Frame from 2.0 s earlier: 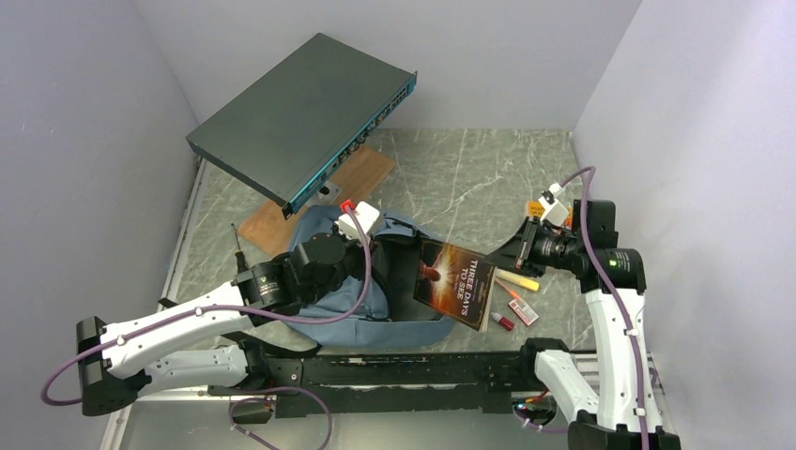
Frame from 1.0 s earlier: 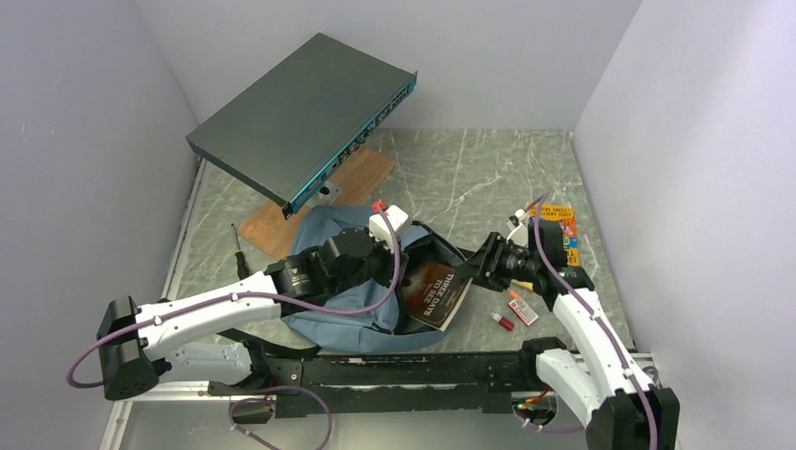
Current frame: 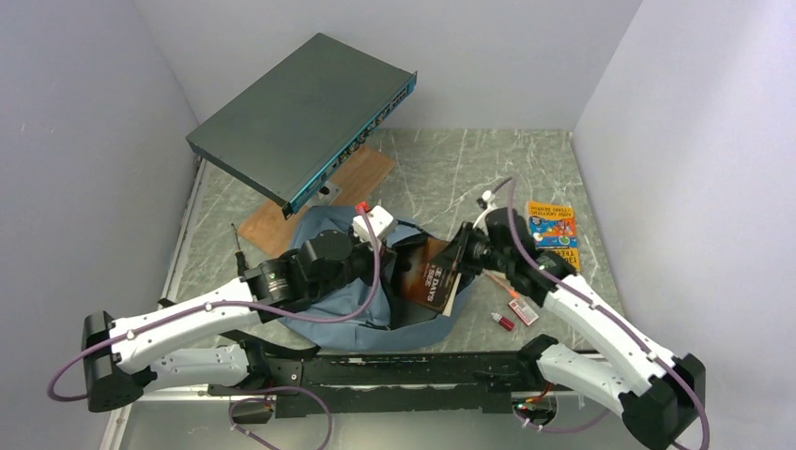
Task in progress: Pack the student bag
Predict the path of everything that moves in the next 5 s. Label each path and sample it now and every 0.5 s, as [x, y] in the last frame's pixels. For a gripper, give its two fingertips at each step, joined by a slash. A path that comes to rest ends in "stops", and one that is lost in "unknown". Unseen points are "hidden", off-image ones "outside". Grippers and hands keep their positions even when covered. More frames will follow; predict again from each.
dark brown book: [420, 272] [415, 279] [403, 278] [394, 276] [388, 276] hidden hidden hidden hidden hidden hidden
robot's left gripper: [396, 252]/[396, 252] [382, 247]/[382, 247] [381, 244]/[381, 244] [392, 245]/[392, 245] [399, 249]/[399, 249] [402, 255]/[402, 255] [399, 257]/[399, 257] [399, 257]/[399, 257] [397, 255]/[397, 255] [400, 261]/[400, 261] [410, 285]/[410, 285]
robot's right gripper: [433, 261]/[434, 261] [419, 265]/[420, 266] [409, 264]/[410, 264] [404, 263]/[405, 263] [385, 264]/[400, 276] [388, 270]/[389, 270] [386, 271]/[400, 281] [369, 259]/[370, 260] [390, 263]/[411, 267] [464, 252]/[495, 261] [555, 244]/[573, 274]

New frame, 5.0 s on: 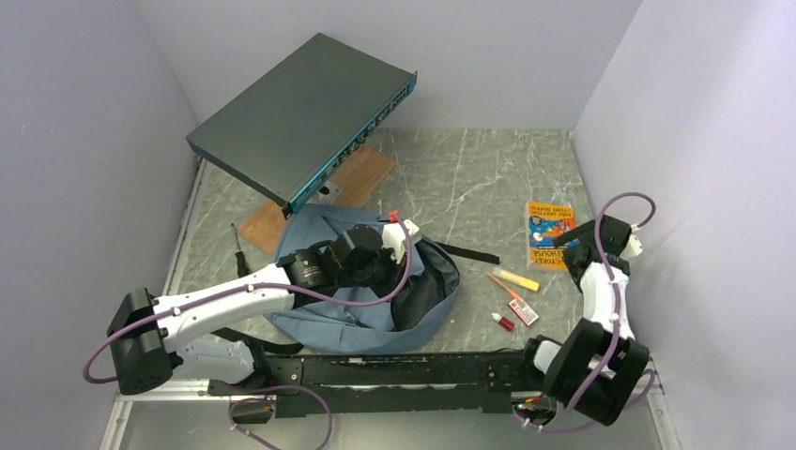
orange and blue book: [553, 236] [553, 236] [521, 209] [505, 202] [509, 201] [472, 206] [454, 210] [453, 209] [453, 208] stops
robot's left gripper: [411, 286]/[411, 286] [411, 290]/[411, 290] [402, 283]/[405, 286] [402, 242]/[427, 268] [430, 228]/[456, 254] [432, 212]/[457, 231] [437, 206]/[458, 218] [424, 210]/[446, 218] [423, 217]/[442, 221] [421, 216]/[438, 218] [421, 215]/[436, 215]
robot's right gripper: [558, 245]/[575, 276] [562, 249]/[581, 277] [519, 228]/[544, 244] [503, 212]/[525, 227] [525, 186]/[542, 203] [484, 187]/[500, 198] [479, 203]/[492, 216] [471, 209]/[481, 223] [461, 208]/[471, 222] [462, 207]/[467, 223] [459, 198]/[466, 214]

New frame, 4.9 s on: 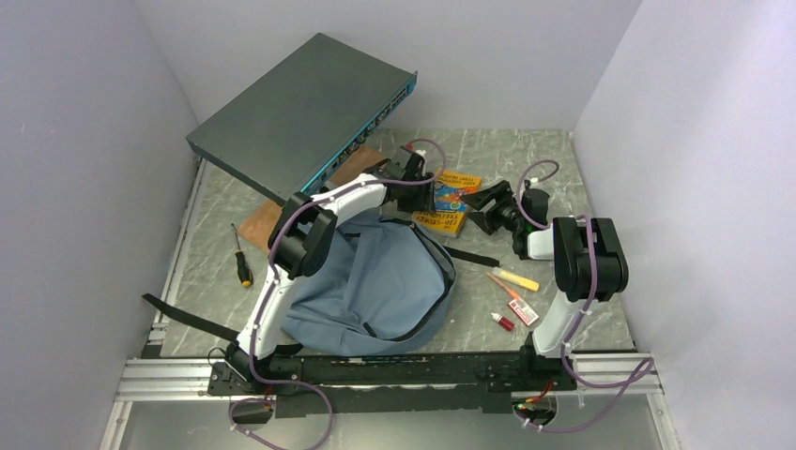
orange and blue book: [448, 203] [459, 211] [463, 218] [464, 220] [464, 230] [478, 212] [500, 176] [488, 162] [443, 174] [425, 178] [414, 172]
robot's left gripper: [421, 215]/[436, 216] [433, 220]/[447, 217] [437, 225]/[450, 221] [438, 226]/[448, 223] [441, 242]/[449, 237] [447, 241]/[454, 236] [427, 227]/[451, 225] [408, 198]/[427, 211] [360, 180]/[379, 190] [390, 180]/[388, 188] [389, 175]/[387, 186]
robot's right gripper: [459, 197]/[466, 213] [463, 214]/[475, 230] [464, 221]/[477, 237] [464, 222]/[472, 239] [465, 231]/[480, 250] [471, 234]/[474, 243] [499, 188]/[502, 192] [488, 173]/[491, 175] [453, 187]/[451, 187] [444, 189]/[439, 189] [432, 183]/[429, 183]

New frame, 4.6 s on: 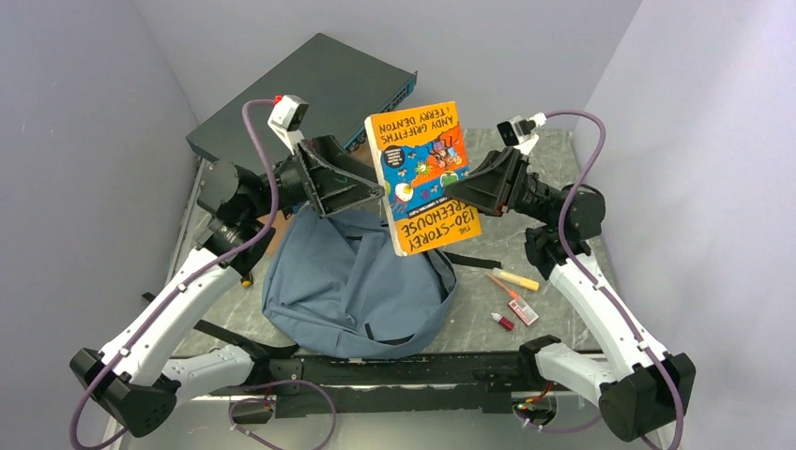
orange and blue book: [423, 178] [411, 170] [397, 150] [386, 126] [399, 134] [455, 163] [532, 204] [514, 215] [512, 230] [514, 243] [517, 246]
robot's left gripper: [392, 178]/[384, 188] [389, 176]/[390, 182] [386, 165]/[387, 165] [374, 140]/[375, 140] [374, 143]/[374, 142] [396, 181]/[411, 188] [421, 265]/[445, 272] [413, 288]/[440, 285] [423, 288]/[432, 287] [409, 274]/[422, 276] [406, 271]/[436, 268]
robot's right gripper: [442, 188]/[438, 188] [427, 181]/[425, 181] [425, 181]/[422, 184] [395, 174]/[388, 178] [391, 167]/[390, 167] [484, 194]/[488, 195] [521, 233]/[527, 235] [501, 245]/[508, 246] [509, 255]/[515, 256] [507, 273]/[513, 273] [513, 273]/[519, 273]

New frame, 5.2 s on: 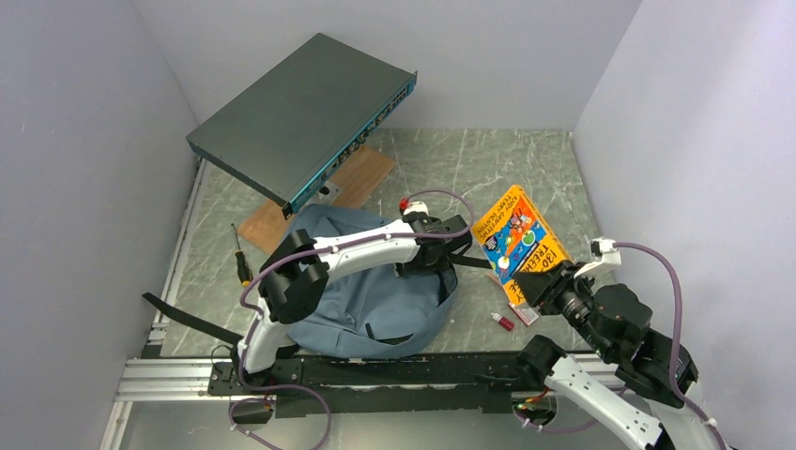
orange and blue book: [521, 245] [523, 245] [520, 248] [492, 268] [459, 309] [431, 324] [414, 307] [416, 305] [413, 295] [400, 279] [399, 276]
robot's left gripper: [400, 271]/[428, 265] [397, 274]/[429, 270] [411, 268]/[411, 268] [417, 264]/[417, 264] [402, 254]/[402, 254] [406, 258]/[407, 259] [391, 265]/[425, 284] [387, 278]/[387, 278] [371, 263]/[371, 263] [410, 265]/[410, 265] [412, 265]/[412, 265]
robot's right gripper: [517, 272]/[523, 273] [517, 272]/[523, 273] [516, 274]/[522, 274] [496, 288]/[501, 287] [476, 332]/[480, 331] [445, 335]/[449, 334] [430, 320]/[434, 321] [434, 322]/[438, 322] [433, 312]/[437, 313] [404, 283]/[406, 286] [403, 288]/[416, 295]

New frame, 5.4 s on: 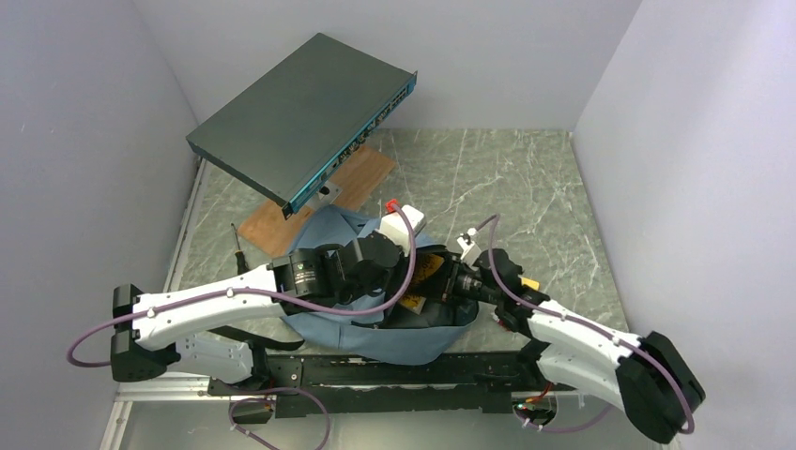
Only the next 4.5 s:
orange and blue book: [402, 277] [385, 294] [387, 296] hidden hidden hidden [389, 290] hidden hidden hidden
robot's left gripper: [412, 265]/[412, 265] [409, 268]/[409, 268] [411, 270]/[411, 270] [406, 276]/[406, 276] [405, 276]/[405, 276] [402, 274]/[402, 274] [406, 274]/[406, 274] [409, 274]/[409, 274] [409, 274]/[409, 274] [418, 289]/[418, 289]
robot's right gripper: [411, 291]/[414, 293] [399, 294]/[411, 299] [394, 295]/[395, 295] [388, 284]/[398, 286] [388, 302]/[400, 303] [395, 305]/[398, 305] [408, 278]/[409, 282] [388, 266]/[390, 269] [396, 272]/[414, 280] [442, 272]/[460, 274]

